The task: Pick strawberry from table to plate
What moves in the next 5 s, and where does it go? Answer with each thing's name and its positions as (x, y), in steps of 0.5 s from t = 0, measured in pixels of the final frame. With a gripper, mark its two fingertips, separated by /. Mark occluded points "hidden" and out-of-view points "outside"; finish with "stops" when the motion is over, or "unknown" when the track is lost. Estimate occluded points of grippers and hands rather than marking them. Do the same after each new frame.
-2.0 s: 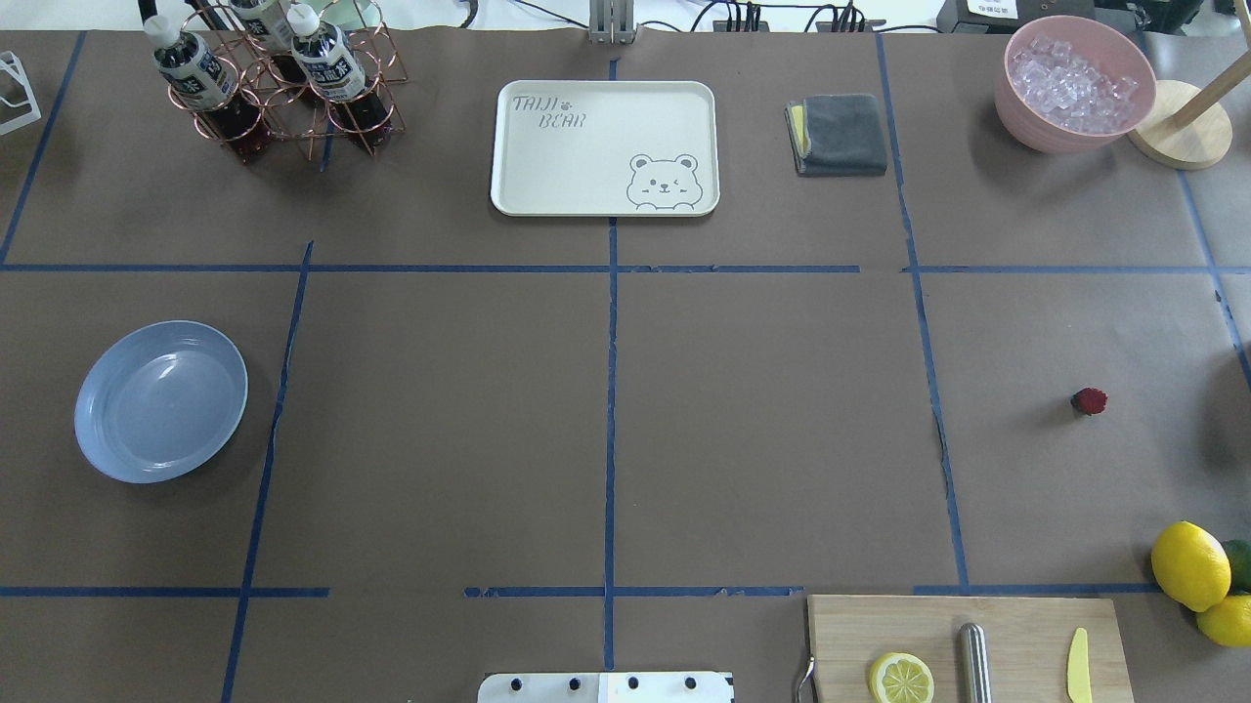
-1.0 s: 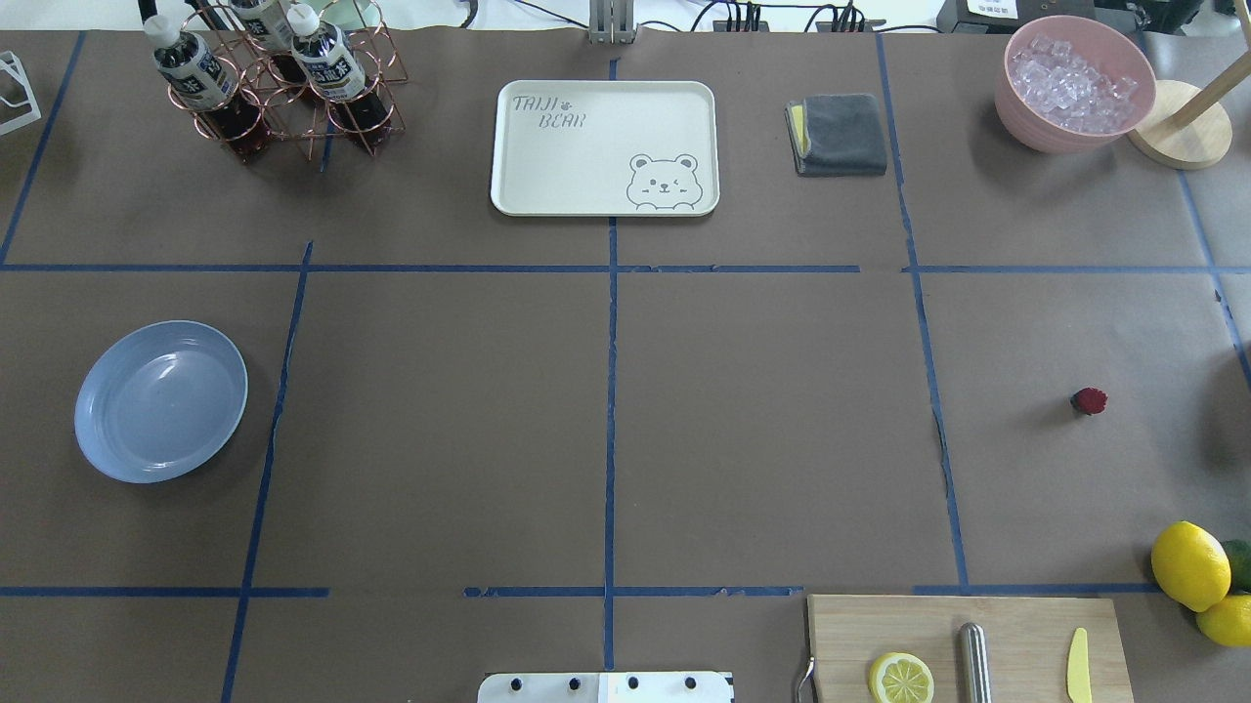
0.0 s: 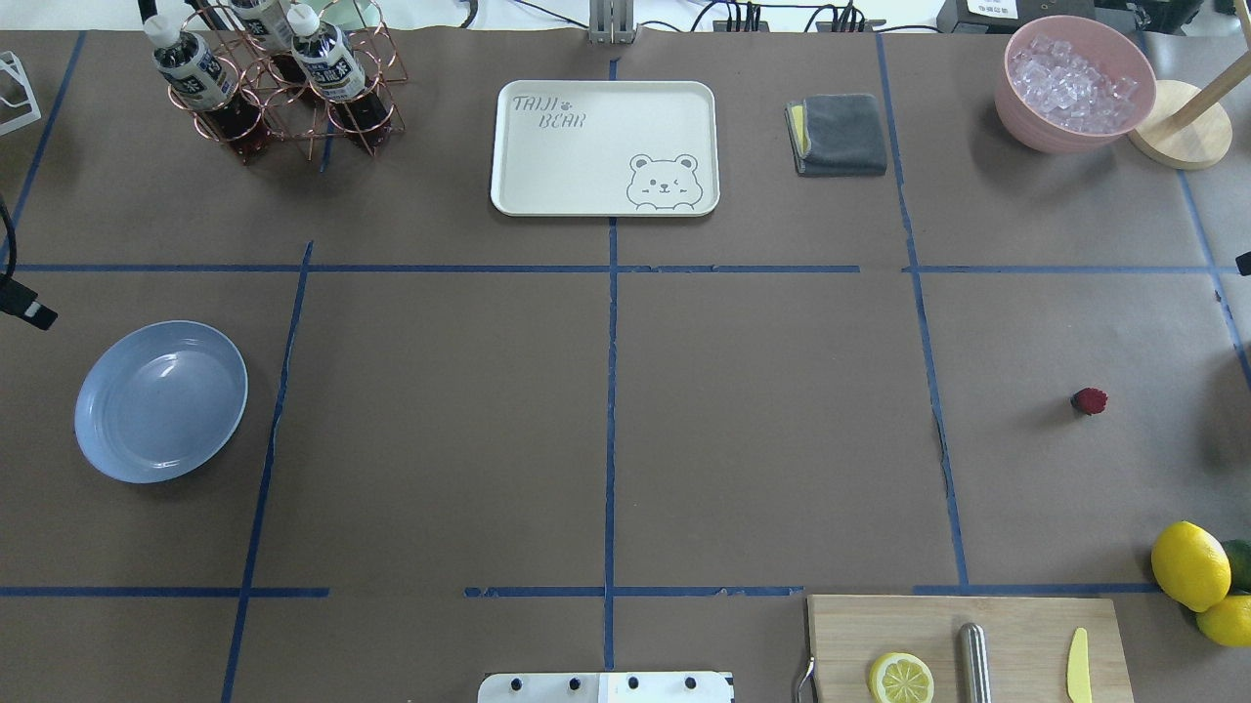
blue plate: (162, 400) (162, 400) (162, 400) (162, 400) (162, 400) (164, 400) (253, 364) (382, 313) (546, 362) (602, 377) (604, 386)
robot's left gripper: outside/(48, 322) (53, 345)/(106, 362) (72, 358)/(118, 374) (85, 366)/(120, 379) (91, 370)/(124, 383) (109, 378)/(116, 380) (154, 357)/(158, 358) (300, 320)/(304, 319) (473, 377)/(477, 376) (524, 388)/(528, 387) (527, 396)/(531, 395)
robot's right gripper: (1239, 270)/outside (1232, 273)/outside (1232, 276)/outside (1232, 276)/outside (1232, 276)/outside (1232, 276)/outside (1230, 274)/outside (1224, 273)/outside (1222, 278)/outside (1215, 281)/outside (1212, 281)/outside

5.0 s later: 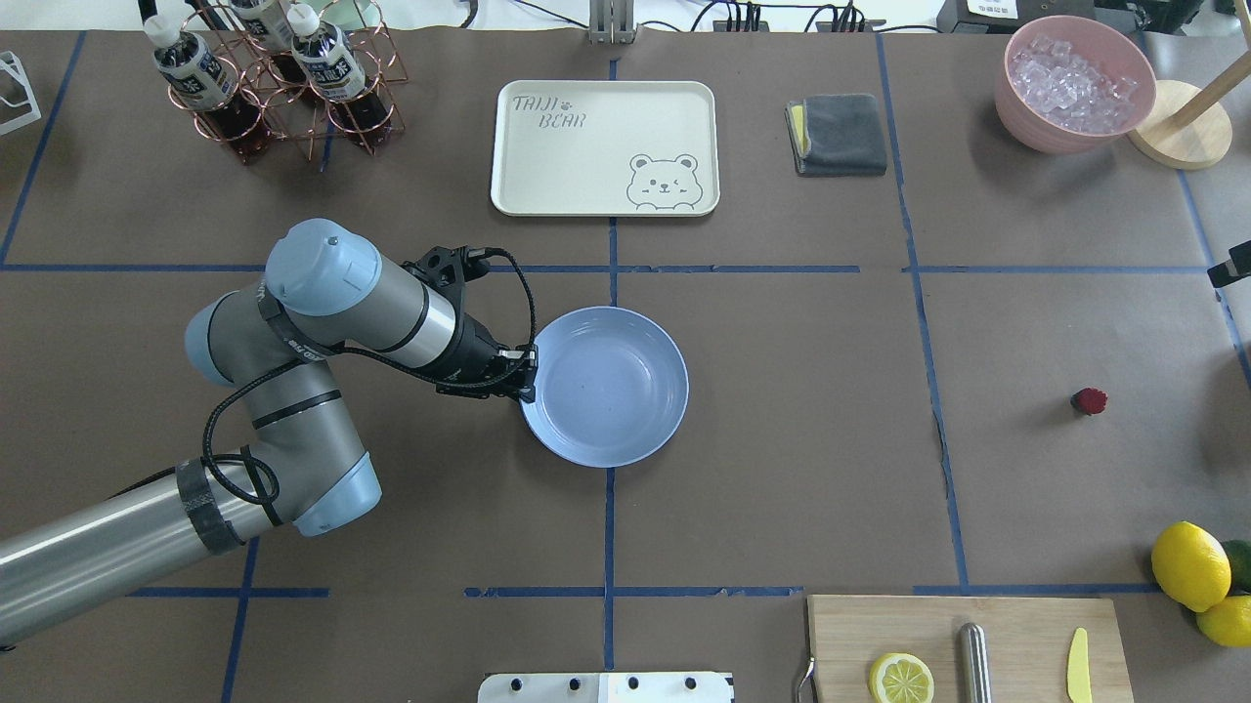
red strawberry: (1089, 400) (1089, 400) (1089, 400) (1089, 400) (1089, 400) (1089, 400) (1089, 400) (1089, 400) (1087, 402) (1066, 390) (928, 341)
robot's left gripper: (528, 397)/(531, 396) (532, 402)/(535, 402) (522, 401)/(553, 395) (518, 397)/(558, 389) (517, 397)/(558, 389) (514, 397)/(556, 389) (513, 397)/(555, 389) (513, 397)/(555, 389) (513, 398)/(555, 389) (513, 396)/(555, 388) (480, 379)/(521, 370)
robot's right gripper: (1211, 282)/outside (1191, 291)/outside (1161, 330)/(1226, 322) (1105, 381)/(1170, 374) (1076, 398)/(1141, 394) (1050, 394)/(1111, 391) (1058, 395)/(1096, 393) (1058, 396)/(1104, 394) (1065, 397)/(1090, 396) (1050, 385)/(1072, 385) (914, 331)/(937, 336)

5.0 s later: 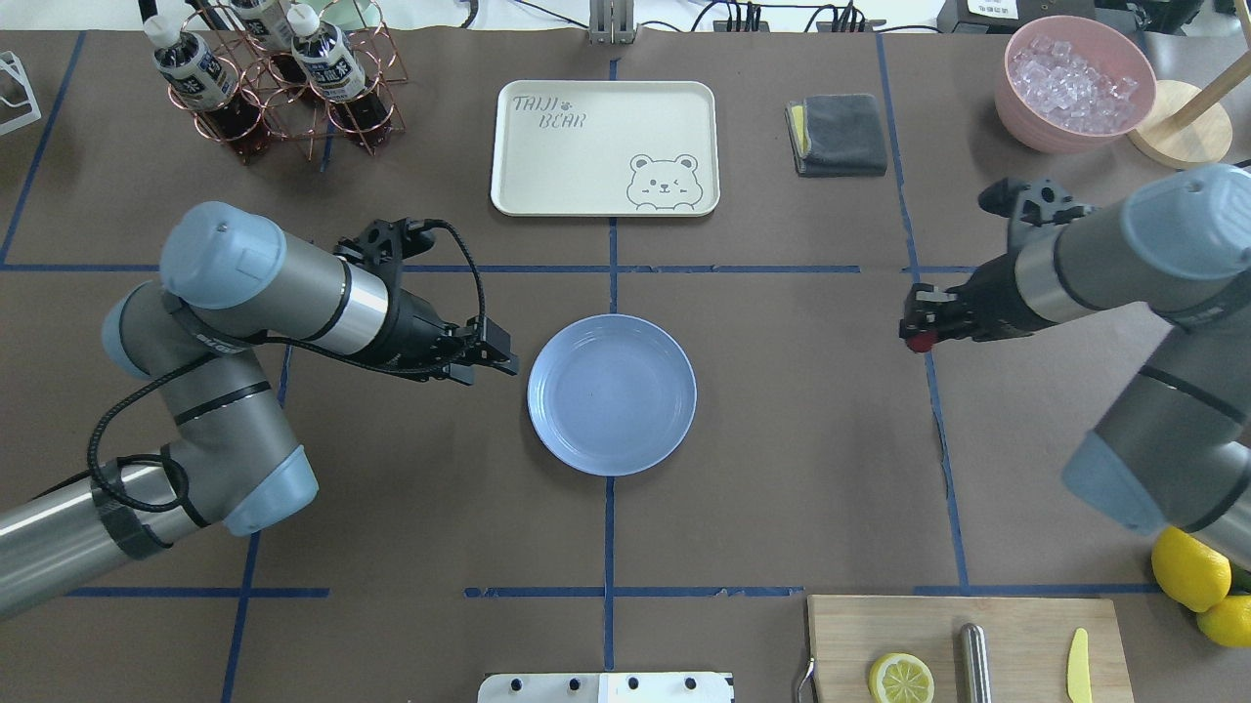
red strawberry: (919, 338) (713, 362) (627, 370) (615, 387) (611, 392) stops
robot's left gripper: (474, 375)/(514, 366) (409, 322)/(448, 316) (353, 308)/(391, 314) (300, 308)/(339, 317) (299, 309)/(337, 318) (298, 309)/(337, 318) (297, 309)/(337, 318) (297, 308)/(337, 317) (296, 308)/(336, 317) (244, 311)/(284, 323) (68, 287)/(108, 310)
robot's right gripper: (898, 331)/(921, 336) (693, 355)/(717, 364) (618, 360)/(642, 369) (602, 381)/(625, 390) (599, 382)/(622, 390) (602, 383)/(625, 391) (602, 386)/(625, 394) (602, 389)/(626, 398) (577, 372)/(642, 395) (644, 339)/(716, 366) (879, 306)/(958, 321)

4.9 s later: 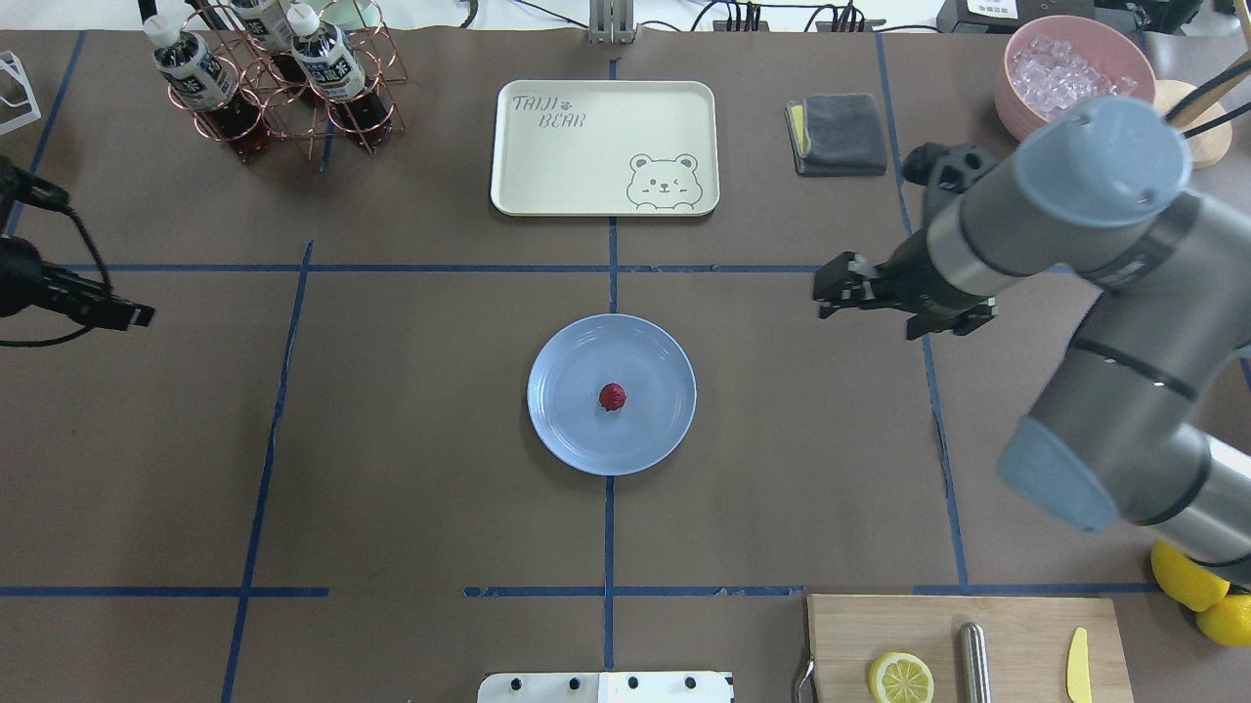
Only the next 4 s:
robot's left gripper: (112, 295)/(152, 316) outside outside outside outside outside outside outside outside
robot's right gripper: (823, 312)/(901, 332) (1100, 290)/(1181, 289) outside outside outside outside outside outside outside

